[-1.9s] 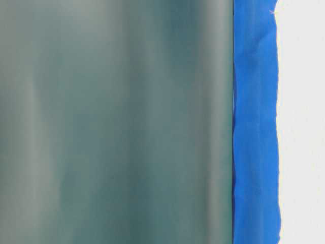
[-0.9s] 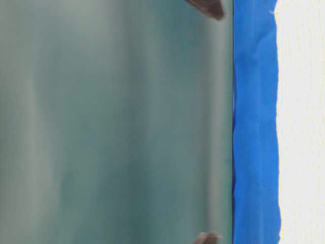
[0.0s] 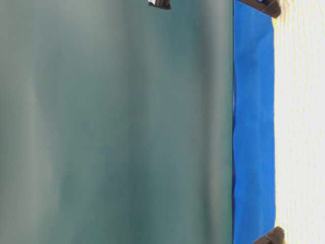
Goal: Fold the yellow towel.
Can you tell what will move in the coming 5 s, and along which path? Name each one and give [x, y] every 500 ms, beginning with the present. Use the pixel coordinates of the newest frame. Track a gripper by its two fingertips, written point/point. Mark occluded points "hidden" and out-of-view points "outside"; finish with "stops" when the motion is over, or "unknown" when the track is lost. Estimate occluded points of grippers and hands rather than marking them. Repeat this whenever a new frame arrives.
yellow checked towel: [300, 122] [299, 121] [294, 120] [294, 119] [305, 121] [318, 118] [322, 114] stops
left gripper: [283, 231]/[280, 228] [282, 233]/[279, 229] [263, 230]/[258, 226] outside outside outside outside outside outside outside outside
right gripper: [280, 13]/[276, 17] [274, 13]/[270, 17] [254, 12]/[249, 16] outside outside outside outside outside outside outside outside

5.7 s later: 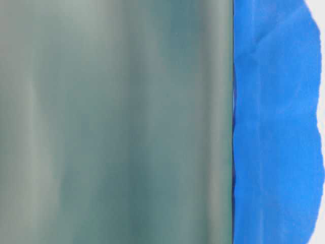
yellow checked towel: [321, 117] [283, 120] [252, 122] [258, 126] [250, 113] [251, 41] [246, 24] [267, 33] [287, 98] [289, 104] [291, 113]
left gripper: outside outside outside outside [220, 162]/[211, 158] [223, 27]/[213, 22] outside [269, 0]/[257, 0] [306, 95]/[297, 89] [324, 111]/[313, 104] [276, 136]/[267, 129]
right gripper: outside outside outside outside [182, 33]/[178, 37] [179, 63]/[175, 67] [178, 54]/[174, 58] [196, 62]/[192, 66] [208, 114]/[204, 119] [211, 119]/[206, 123] [198, 90]/[191, 96]

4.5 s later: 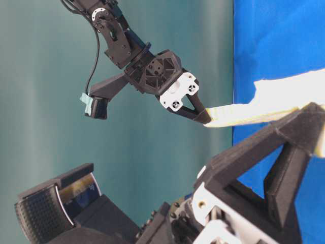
yellow checked towel: [289, 104] [291, 113] [292, 121] [292, 128] [292, 128] [292, 128] [291, 128] [290, 128] [286, 128] [281, 127] [292, 125]
left gripper: [324, 111]/[313, 104] [277, 135]/[267, 129] [229, 160]/[220, 154] [198, 178]/[190, 172] [224, 169]/[219, 164] [251, 160]/[247, 157] [263, 151]/[260, 148] [261, 148]/[257, 145] [252, 154]/[249, 151] [246, 158]/[241, 154] [284, 174]/[277, 168]
right gripper: [211, 119]/[206, 124] [199, 90]/[191, 96] [186, 61]/[176, 68] [184, 43]/[172, 50] [217, 65]/[209, 71] [251, 87]/[246, 91] [266, 97]/[262, 101] [262, 95]/[258, 99] [251, 95]/[247, 99] [243, 89]/[238, 94] [270, 76]/[264, 81]

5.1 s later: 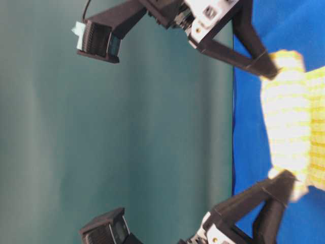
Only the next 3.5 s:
yellow checked towel: [296, 125] [311, 128] [311, 127] stops
left gripper: [295, 177]/[287, 171] [324, 201]/[319, 194] [324, 196]/[324, 190] [306, 197]/[305, 191] [235, 241]/[227, 237] outside outside outside
right gripper: [277, 73]/[271, 78] [324, 65]/[324, 73] [324, 65]/[324, 72] [303, 52]/[302, 58] [222, 17]/[214, 23] outside outside outside

